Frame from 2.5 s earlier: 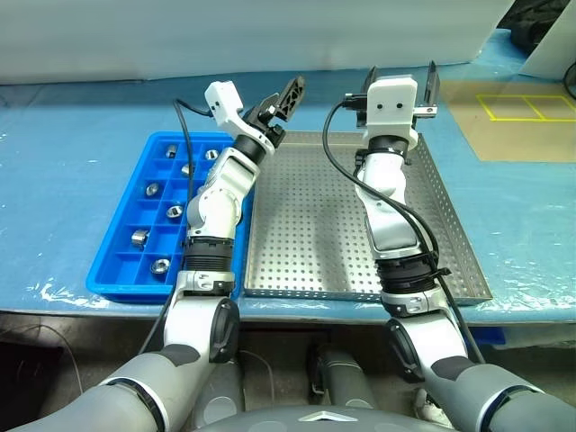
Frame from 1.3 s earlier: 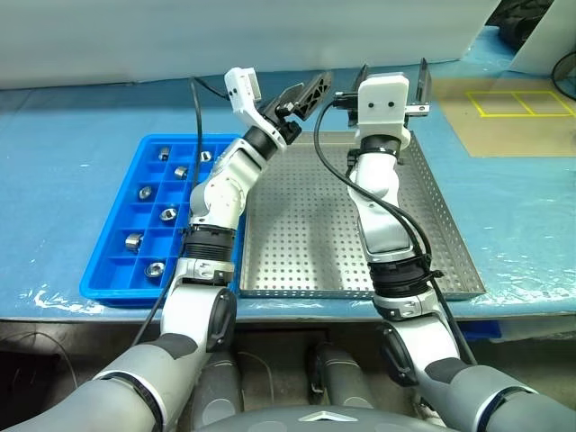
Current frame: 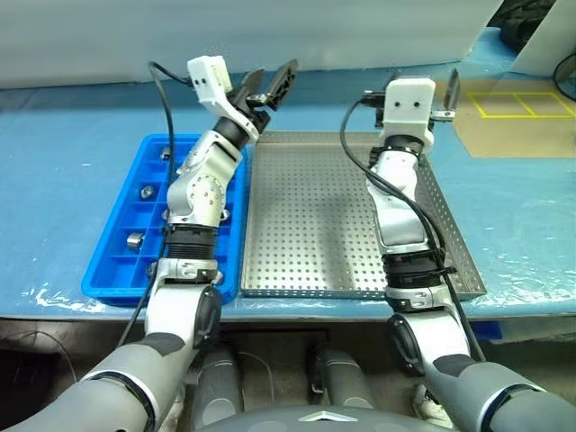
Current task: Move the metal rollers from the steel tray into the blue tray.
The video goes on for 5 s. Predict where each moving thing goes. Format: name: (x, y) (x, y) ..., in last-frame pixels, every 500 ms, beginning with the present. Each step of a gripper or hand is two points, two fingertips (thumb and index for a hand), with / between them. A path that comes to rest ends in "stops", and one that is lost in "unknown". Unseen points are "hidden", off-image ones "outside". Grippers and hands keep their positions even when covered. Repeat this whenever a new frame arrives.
metal roller: hidden hidden hidden hidden hidden hidden hidden hidden (194, 239) (203, 226) (211, 211)
metal roller: (156, 269) hidden hidden (153, 271) (150, 273) (150, 273) hidden hidden (158, 268) (162, 265) (166, 263)
metal roller: (135, 241) (134, 242) (133, 242) (132, 243) (129, 245) (129, 245) (131, 244) hidden hidden hidden (147, 234)
left gripper: (263, 69)/(296, 60) (257, 64)/(292, 66) (270, 60)/(307, 71) (282, 56)/(321, 77) (284, 59)/(323, 79) (269, 59)/(309, 77) (251, 58)/(291, 76) (194, 79)/(238, 89) (137, 99)/(186, 103) (108, 109)/(159, 112) (83, 102)/(133, 102)
right gripper: (398, 71)/(455, 69) (409, 85)/(465, 86) (410, 91)/(467, 93) (411, 96)/(468, 100) (414, 103)/(470, 104) (408, 101)/(464, 101) (394, 94)/(448, 92) (433, 94)/(488, 94) (472, 95)/(527, 96) (458, 98)/(513, 98) (447, 95)/(501, 95)
hand on the left: outside outside outside outside outside outside (548, 286)/(530, 298) (377, 277)/(363, 287) (206, 267)/(196, 275) (212, 235)/(186, 237) (226, 205)/(181, 194)
hand on the right: outside outside outside (572, 234)/(563, 222) (559, 258)/(532, 223) (561, 258)/(532, 224) outside outside outside outside outside

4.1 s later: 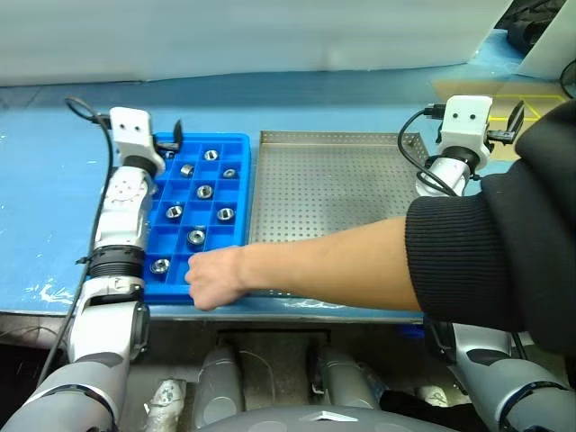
metal roller: (196, 238) (204, 223) hidden hidden (308, 208) (303, 214) hidden (300, 214) (293, 214) hidden (293, 213)
metal roller: (225, 214) (229, 213) (232, 212) (236, 212) (238, 212) (238, 212) hidden (216, 184) hidden hidden (180, 259)
metal roller: (159, 266) (163, 264) (166, 263) (170, 261) (172, 259) (172, 259) (172, 259) (172, 259) hidden hidden (212, 209)
metal roller: (174, 212) hidden (181, 210) (185, 207) (188, 206) (188, 206) (188, 206) (184, 208) (179, 209) stops
left gripper: (129, 115)/(179, 121) (103, 108)/(154, 110) (83, 101)/(133, 101) (79, 103)/(130, 101) (77, 103)/(128, 100) (77, 100)/(128, 97) (86, 96)/(136, 95) (99, 85)/(149, 86) (106, 80)/(156, 81) (109, 91)/(158, 94) (126, 96)/(174, 101)
right gripper: (467, 100)/(523, 101) (456, 97)/(511, 97) (444, 95)/(498, 95) (433, 91)/(486, 89) (426, 87)/(479, 85) (426, 85)/(479, 83) (433, 85)/(486, 82) (439, 86)/(493, 84) outside outside (458, 111)/(513, 113)
hand on the left: (202, 259)/(191, 271) (215, 229)/(185, 228) (178, 198)/(182, 215) (261, 201)/(251, 208) (295, 202)/(276, 205) (255, 200)/(235, 208) (237, 193)/(215, 198) (211, 212)/(182, 216) (156, 248)/(147, 261) (175, 240)/(163, 252) (222, 201)/(206, 214)

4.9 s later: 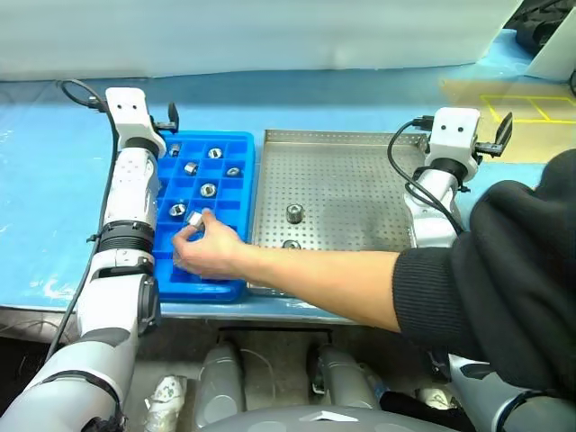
metal roller: (196, 221) (275, 159) (337, 109) hidden hidden hidden hidden hidden hidden (330, 201) (330, 201)
left gripper: (123, 96)/(172, 102) (136, 94)/(184, 100) (147, 95)/(195, 101) (150, 106)/(197, 111) (137, 114)/(185, 117) (132, 116)/(181, 118) (155, 122)/(203, 124) (166, 123)/(212, 125) (173, 126)/(213, 131) (181, 131)/(215, 139) (176, 134)/(208, 147)
right gripper: (456, 111)/(511, 112) (464, 114)/(519, 117) (471, 114)/(527, 118) (473, 105)/(529, 106) (461, 108)/(517, 108) (442, 119)/(496, 118) (459, 113)/(514, 113) (465, 110)/(521, 108) (449, 101)/(504, 97) (435, 94)/(489, 89) (429, 95)/(482, 88)
hand on the left: (207, 212)/(192, 228) (282, 159)/(265, 161) (342, 118)/(323, 107) outside outside outside outside (328, 183)/(311, 192) (332, 205)/(315, 215) (305, 218)/(289, 229) (185, 211)/(172, 216)
hand on the right: outside outside (521, 188)/(528, 192) outside outside outside outside outside outside (483, 176)/(486, 161) (485, 178)/(486, 161)

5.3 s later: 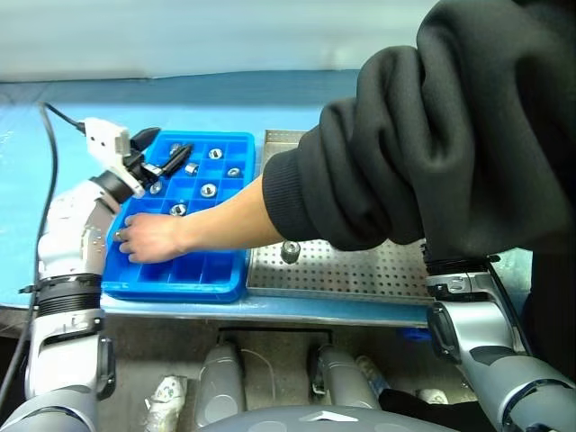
metal roller: (178, 211) (183, 209) (182, 208) (181, 206) (180, 203) (219, 196) (263, 187) (299, 180) hidden hidden (366, 200)
left gripper: (160, 129)/(192, 145) (142, 137)/(173, 155) (161, 136)/(191, 154) (180, 135)/(209, 152) (188, 140)/(216, 156) (200, 144)/(227, 161) (225, 134)/(249, 153) (244, 126)/(266, 147) (243, 132)/(265, 154) (252, 129)/(275, 150) (263, 127)/(286, 148)
hand on the left: (140, 221)/(127, 222) (147, 221)/(131, 229) (165, 214)/(146, 219) (183, 207)/(162, 210) (186, 202)/(165, 208) (227, 194)/(211, 206) (293, 192)/(276, 200) (358, 207)/(339, 213) (296, 173)/(283, 175) outside (498, 34)/(486, 11)

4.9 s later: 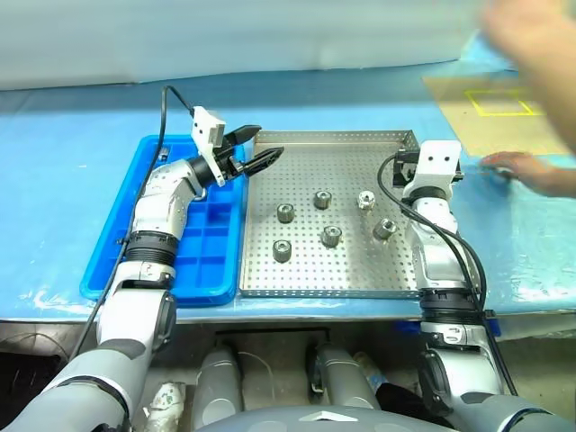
metal roller: (283, 251) (283, 251) (283, 251) (284, 251) (292, 253) stops
metal roller: (285, 213) (285, 213) (285, 213) (288, 213) (297, 215) stops
metal roller: (331, 237) (331, 237) (331, 237) (334, 238) (343, 240) stops
metal roller: (322, 200) (322, 200) (322, 200) (325, 201) (335, 203) stops
metal roller: (384, 229) (384, 229) (384, 229) (388, 230) (397, 235) hidden hidden hidden hidden hidden (396, 237)
metal roller: (365, 200) (366, 199) (367, 198) (371, 200) (380, 204) hidden hidden hidden hidden hidden hidden
left gripper: (261, 128)/(284, 149) (272, 125)/(294, 146) (283, 122)/(305, 144) (278, 122)/(301, 145) (241, 168)/(255, 195) (235, 183)/(247, 212) (249, 194)/(258, 226) (247, 184)/(257, 214) (246, 176)/(257, 204) (246, 167)/(261, 194) (256, 158)/(274, 185)
right gripper: (401, 150)/(450, 151) (387, 134)/(435, 132) (373, 118)/(420, 113) (372, 115)/(419, 110) (334, 163)/(363, 141) (323, 206)/(345, 181) (317, 209)/(341, 185) (326, 202)/(351, 178) (320, 199)/(345, 175) (316, 196)/(340, 174) (312, 200)/(336, 176)

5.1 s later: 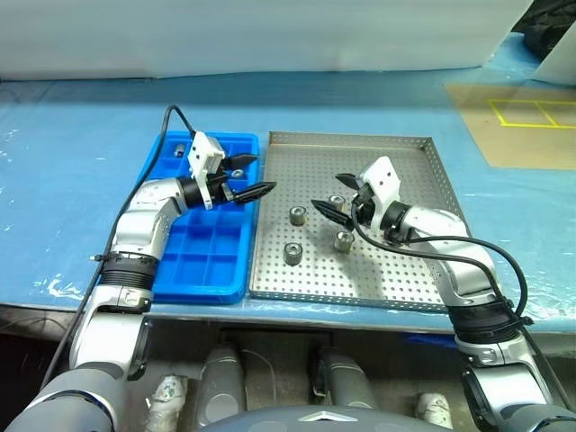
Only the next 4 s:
left gripper: (258, 157)/(276, 184) (259, 161)/(276, 188) (258, 165)/(275, 192) stops

